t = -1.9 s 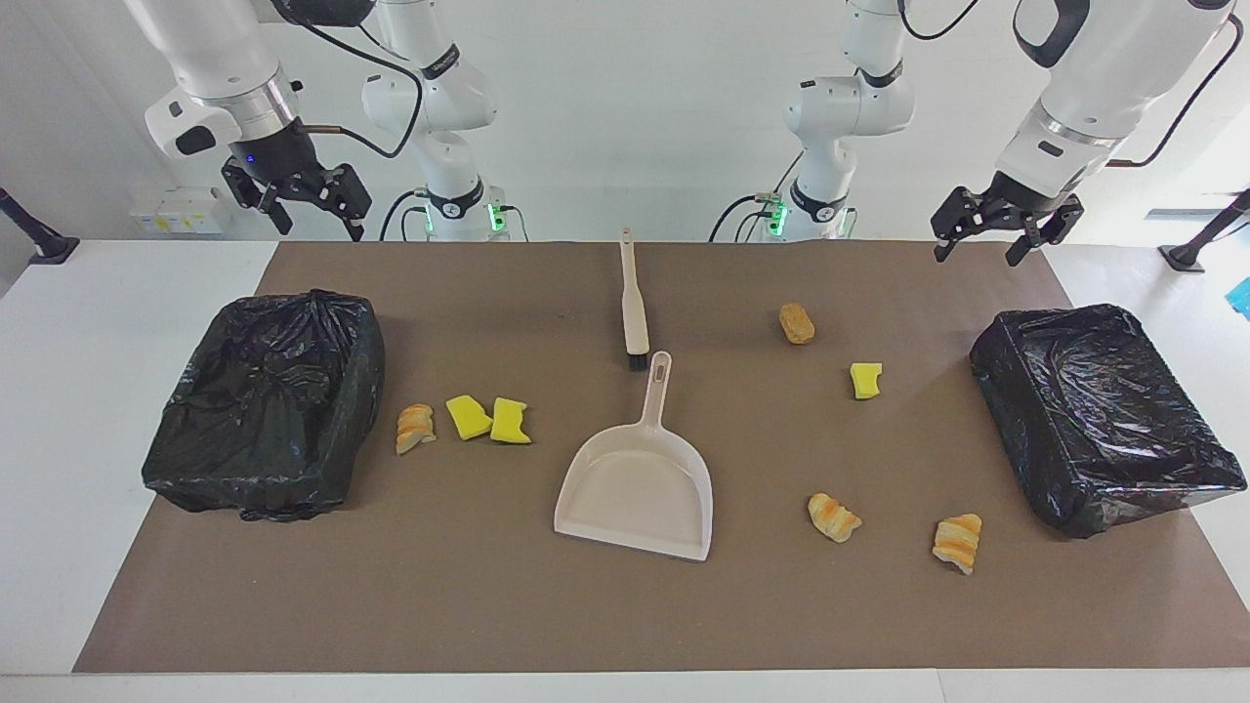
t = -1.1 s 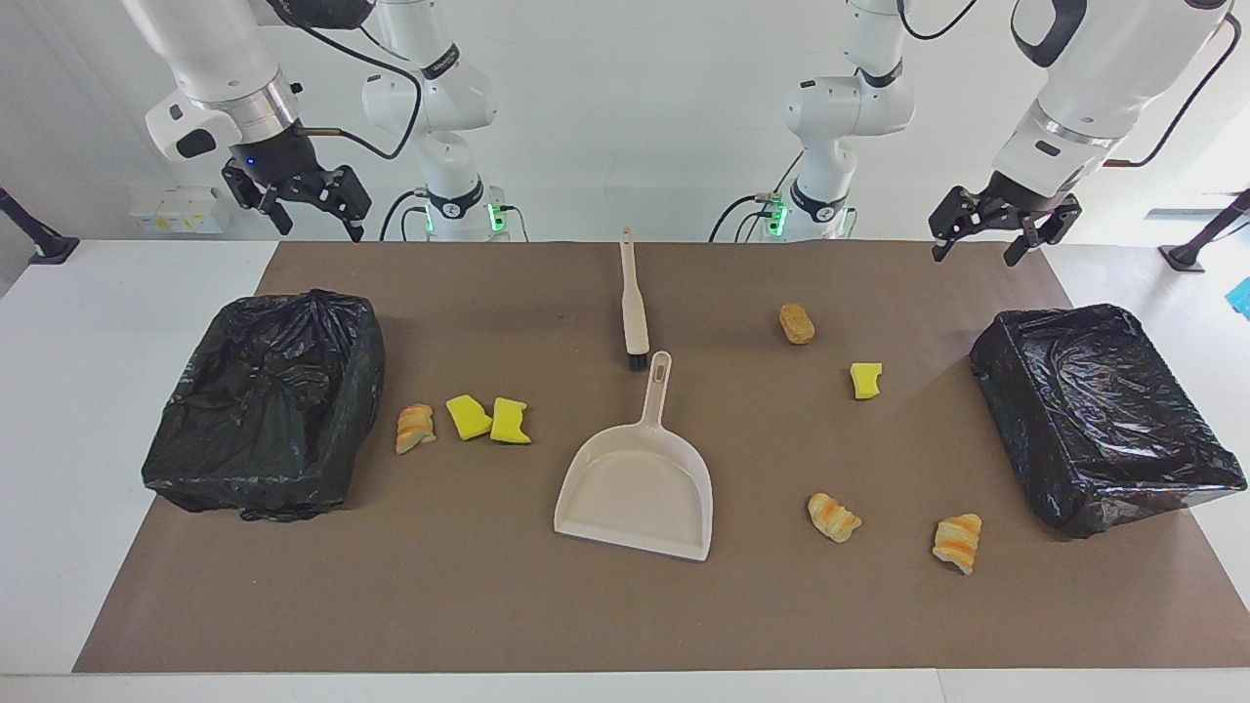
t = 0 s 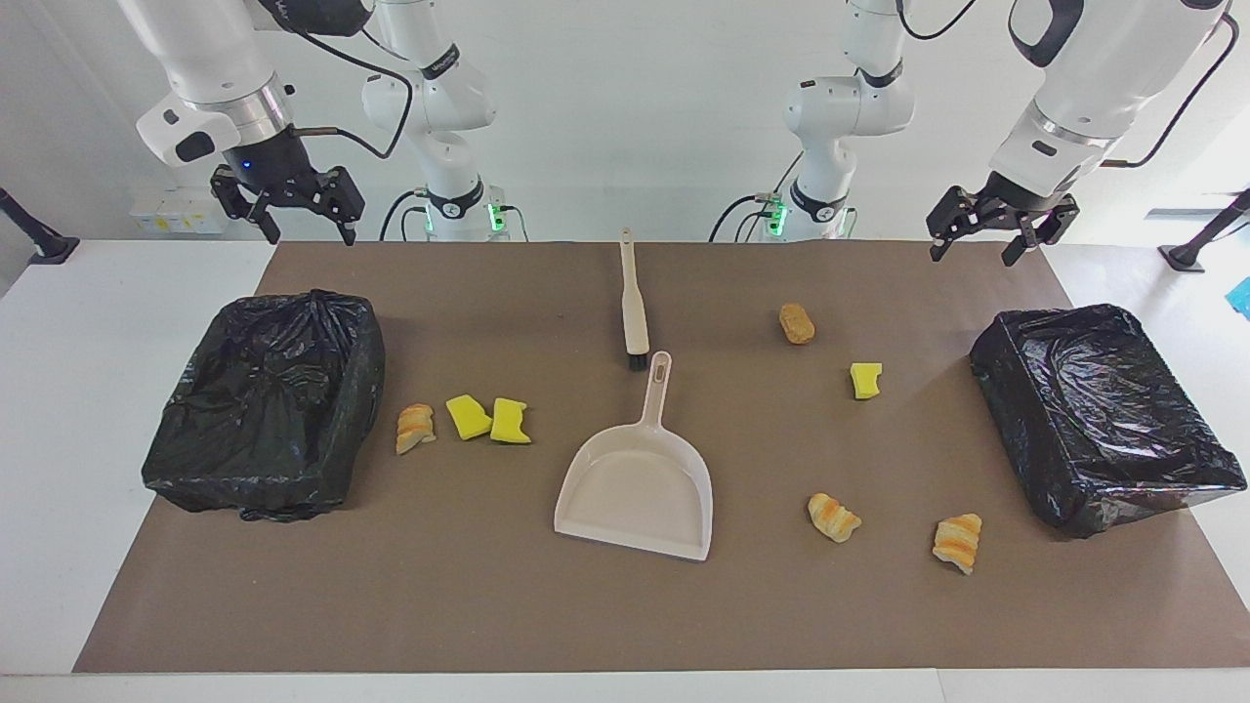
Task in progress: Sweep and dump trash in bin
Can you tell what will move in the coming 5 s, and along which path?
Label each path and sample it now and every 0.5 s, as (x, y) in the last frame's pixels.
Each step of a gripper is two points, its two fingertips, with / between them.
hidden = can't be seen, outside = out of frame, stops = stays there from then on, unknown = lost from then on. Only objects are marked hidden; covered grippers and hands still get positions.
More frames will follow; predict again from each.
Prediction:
beige dustpan: (635, 475) (635, 475) (635, 475) (635, 475) (635, 475) (635, 475) (635, 475) (635, 475) (635, 475) (631, 473) (610, 464)
robot's left gripper: (931, 256)/(997, 260) (859, 256)/(924, 267) (724, 249)/(781, 264) (621, 239)/(670, 248) (601, 246)/(647, 254) (602, 258)/(647, 264) (600, 265)/(632, 269) stops
robot's right gripper: (278, 241)/(348, 241) (278, 241)/(349, 241) (280, 242)/(351, 242) (333, 292)/(402, 294) (472, 376)/(534, 385) (605, 391)/(661, 401) (626, 389)/(679, 398) (623, 388)/(672, 398) (643, 393)/(663, 397) (622, 397)/(641, 397) (541, 394)/(560, 387)

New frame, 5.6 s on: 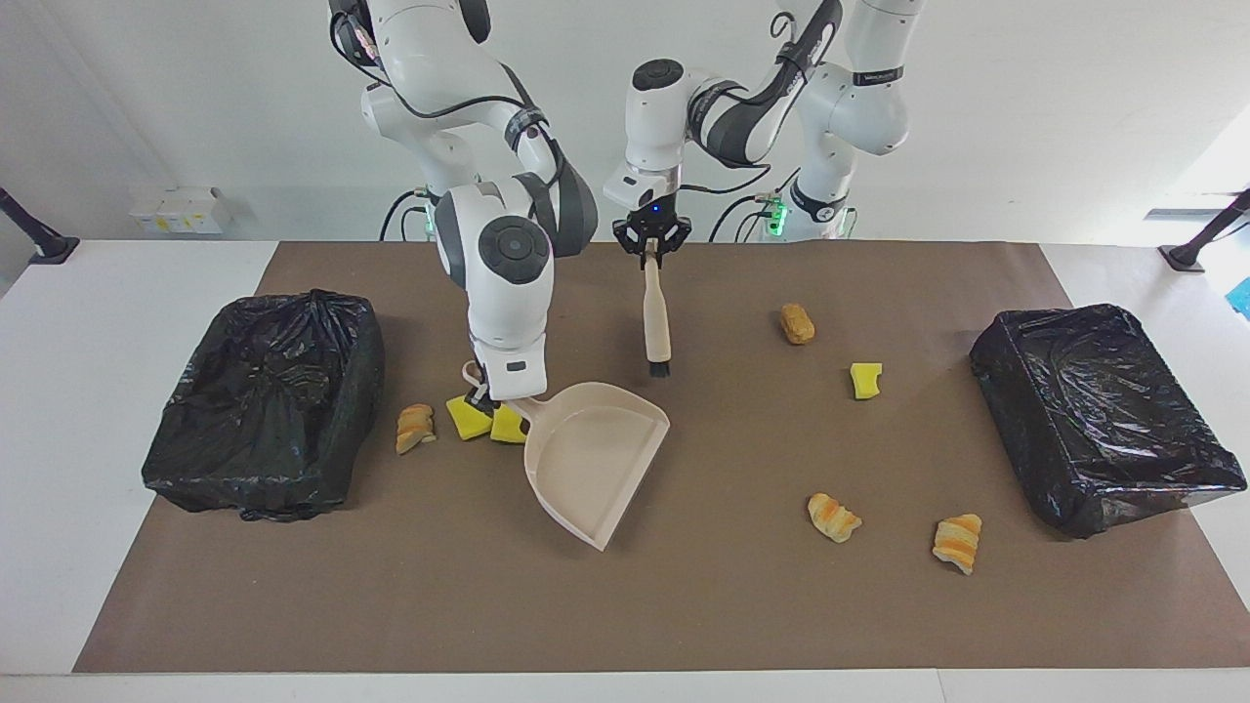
beige dustpan: (584, 453) (608, 426) (628, 404) (633, 400) stops
beige hand brush: (656, 316) (753, 353) (840, 394) (878, 456) (872, 503) (845, 479) (861, 456) (936, 507) (977, 528) (946, 511) (860, 474)
striped croissant: (834, 517) (834, 517) (834, 517) (834, 517) (829, 513) (803, 479) (779, 445) (779, 445) (779, 445) (779, 445) (765, 434)
striped croissant: (957, 541) (957, 541) (957, 541) (957, 541) (957, 541) (957, 541) (957, 541) (957, 541) (955, 539) (909, 517) (827, 476)
robot's left gripper: (641, 269)/(654, 268) (735, 300)/(749, 298) (827, 330)/(842, 330) (881, 403)/(898, 405) (876, 478)/(893, 483) (878, 414)/(891, 424) (888, 396)/(902, 406) (968, 454)/(986, 462) (1030, 477)/(1050, 484) (961, 447)/(978, 455) (870, 409)/(885, 417)
robot's right gripper: (494, 405)/(506, 390) (495, 410)/(499, 393) (544, 394)/(548, 377) stops

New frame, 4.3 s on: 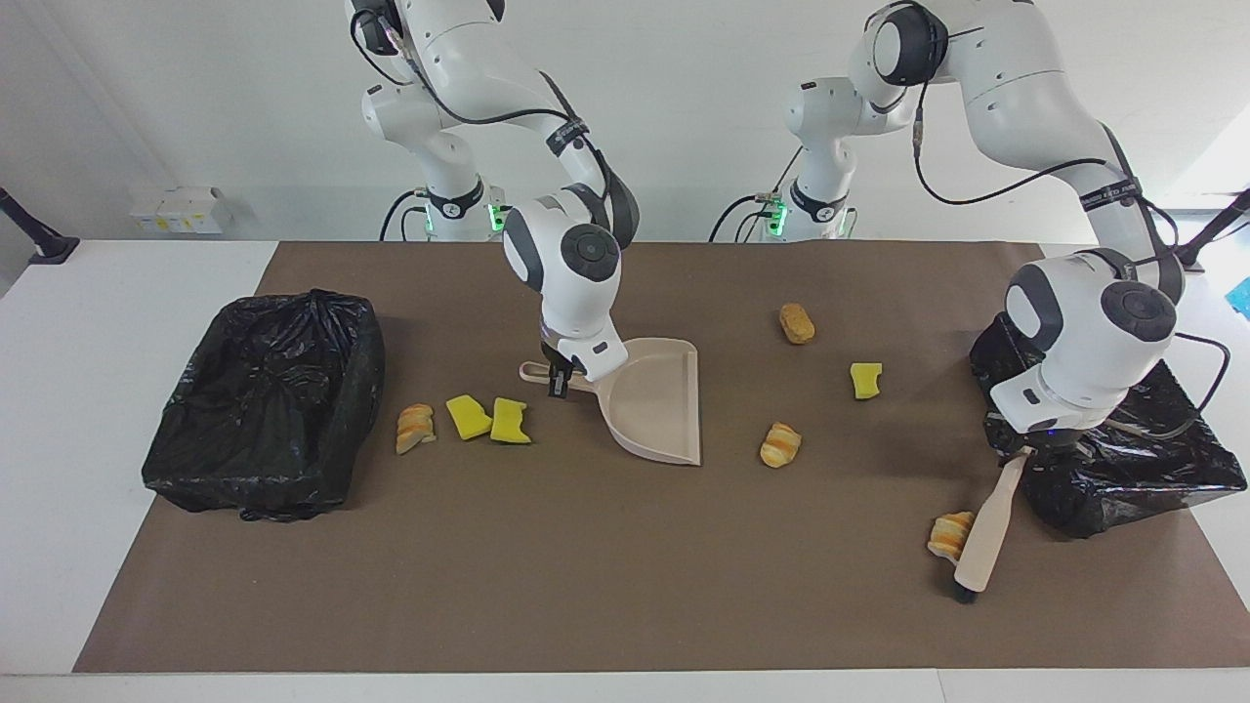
beige dustpan: (639, 398) (639, 398) (638, 397) (635, 395) (623, 388) stops
beige hand brush: (990, 527) (897, 492) (820, 452) (748, 412) (726, 370) (776, 349) (816, 335) (806, 307) (803, 296) (830, 337) (880, 351)
striped croissant: (779, 445) (779, 445) (747, 420) (714, 394) (654, 373) (619, 359) stops
striped croissant: (951, 537) (862, 495) (790, 454) (723, 416) (656, 401) (621, 393) stops
brown oval bread roll: (795, 322) (795, 322) hidden hidden (795, 322) (795, 322) (795, 322) (795, 323) (801, 330) (830, 367) (842, 397)
robot's left gripper: (1003, 462)/(1021, 469) (918, 428)/(934, 437) (817, 381)/(831, 389) (718, 328)/(732, 332) (677, 297)/(690, 299) (760, 299)/(774, 300) (807, 281)/(821, 283) (821, 245)/(834, 251) (820, 237)/(830, 244) (855, 296)/(866, 304) (896, 298)/(910, 306)

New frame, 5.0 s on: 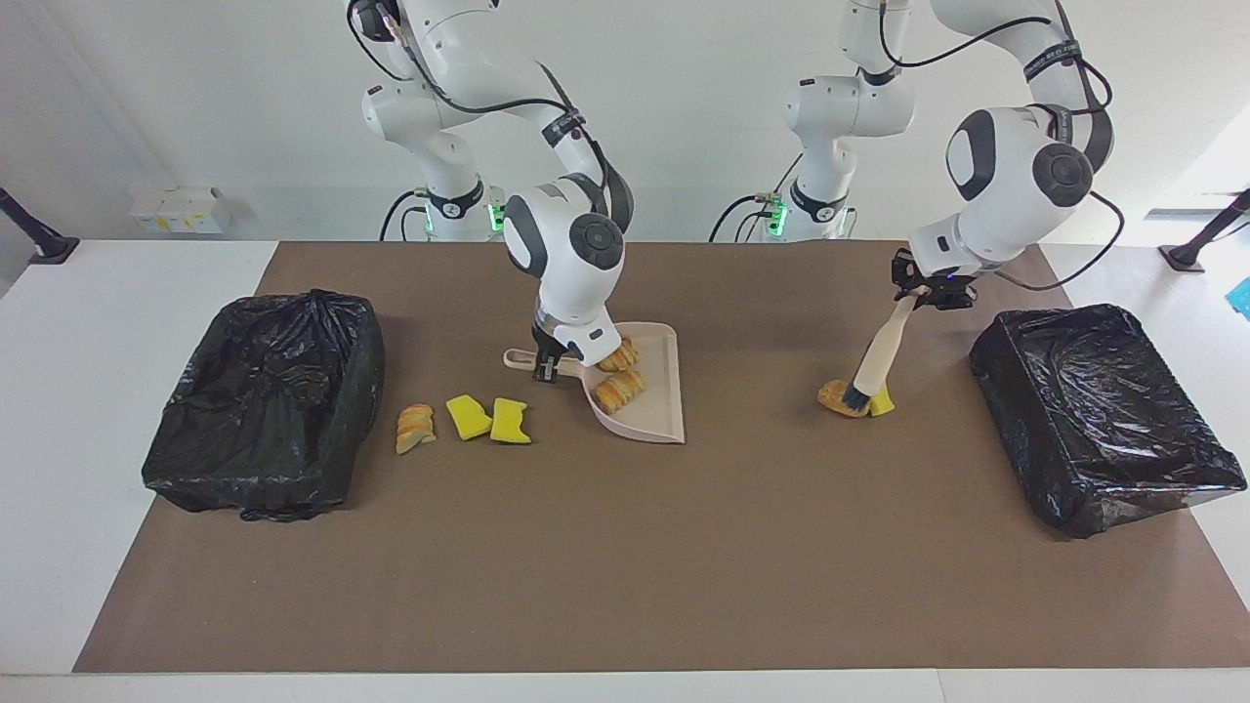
beige dustpan: (621, 379) (621, 379) (621, 379) (621, 379) (621, 379) (620, 380) (619, 381) (618, 381) (616, 382) (615, 383) (589, 381)
beige hand brush: (883, 351) (941, 368) (872, 364) (788, 354) (707, 338) (715, 349) (731, 374) (761, 425) (705, 388) (676, 357) (725, 381)
striped croissant: (615, 355) (615, 355) (615, 355) (615, 355) (615, 355) (615, 355) (615, 355) (615, 355) (614, 355) (613, 356) (589, 354)
striped croissant: (617, 391) (617, 391) (617, 391) (617, 391) (617, 391) (615, 392) (613, 392) (613, 392) (608, 389) (605, 386) (580, 384)
brown oval bread roll: (842, 398) (842, 398) (805, 402) (756, 407) (695, 416) (703, 429) (709, 439) (709, 439) (663, 417) (629, 402) (609, 408)
yellow sponge piece: (877, 396) (877, 396) (832, 395) (768, 390) (676, 374) (665, 370) (656, 367) (656, 367) (653, 359) (652, 353) (631, 350)
robot's left gripper: (899, 298)/(913, 306) (937, 313)/(951, 316) (877, 315)/(890, 315) (763, 305)/(777, 305) (676, 279)/(690, 281) (661, 271)/(674, 273) (723, 313)/(738, 315) (761, 369)/(776, 372) (690, 311)/(703, 316) (677, 300)/(690, 303) (717, 317)/(732, 319)

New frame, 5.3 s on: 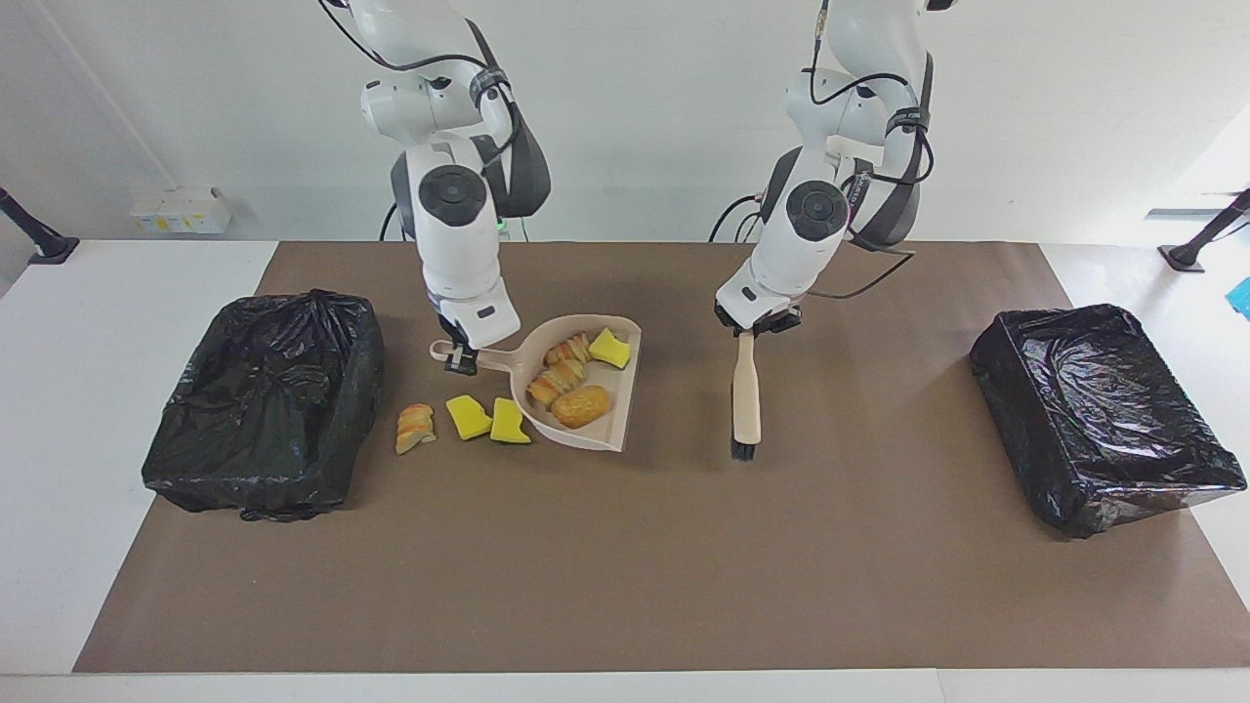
beige dustpan: (564, 379) (406, 364) (229, 360) (170, 371) (168, 369) (159, 338) (203, 317) (346, 356) (488, 417) (593, 473) (641, 502)
beige hand brush: (744, 392) (694, 357) (662, 344) (661, 343) (660, 340) (660, 340) (660, 340) (660, 340) (660, 340) (660, 340) hidden
striped croissant: (566, 351) (422, 332) (255, 328) (206, 340) (233, 342) (247, 349) (250, 359) hidden (250, 359) stops
striped croissant: (555, 381) (395, 363) (218, 357) (175, 372) (223, 380) (261, 385) (277, 392) hidden (277, 392) stops
brown oval bread roll: (580, 406) (409, 392) (226, 387) (198, 397) (270, 410) (304, 417) stops
yellow sponge piece: (609, 348) (457, 332) (292, 333) (249, 350) (276, 362) (289, 364) (291, 363) hidden (291, 363) stops
robot's left gripper: (736, 334)/(750, 336) (671, 298)/(685, 298) (653, 301)/(666, 301) (651, 313)/(693, 310) (731, 354)/(782, 355) (792, 359)/(848, 363) (808, 361)/(863, 364) (890, 362)/(948, 364) (945, 283)/(1006, 283) (936, 272)/(998, 273) (939, 268)/(1004, 271)
robot's right gripper: (471, 373)/(476, 357) (302, 355)/(312, 337) (89, 335)/(105, 319) (20, 356)/(31, 337) (34, 368)/(37, 348) (1, 340)/(2, 318) (28, 261)/(39, 241) (242, 282)/(264, 271) (469, 327)/(490, 323) (598, 379)/(618, 380) (641, 422)/(659, 423)

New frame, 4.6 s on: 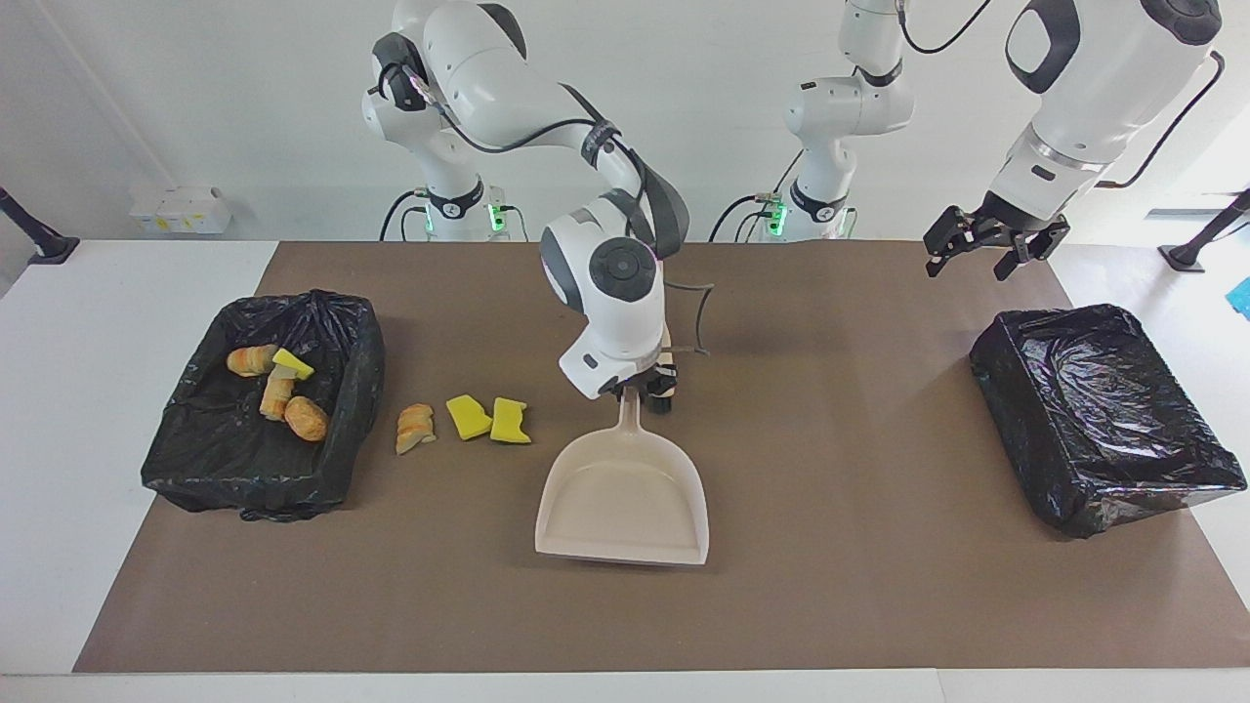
beige dustpan: (623, 488) (649, 508) (649, 508) (649, 506) (649, 506) (649, 506) (649, 506) (647, 506) stops
beige hand brush: (660, 340) hidden hidden (660, 340) (660, 340) (660, 340) (661, 340) (659, 341) (612, 334) (507, 344) (419, 380)
robot's left gripper: (936, 272)/(999, 274) (937, 267)/(1002, 270) (939, 257)/(1004, 260) (938, 262)/(1003, 265) (938, 261)/(1004, 265) (938, 261)/(1004, 265) (938, 261)/(1004, 265) (939, 260)/(1005, 265) (943, 264)/(1010, 269) (861, 303)/(927, 310) (732, 383)/(790, 380)
robot's right gripper: (622, 401)/(642, 402) (643, 421)/(662, 422) (630, 415)/(675, 416) (603, 348)/(660, 348) (622, 286)/(671, 282) (618, 284)/(664, 279) (630, 291)/(668, 287) (645, 292)/(658, 290) (607, 270)/(621, 270) (517, 269)/(532, 269) (385, 319)/(401, 318)

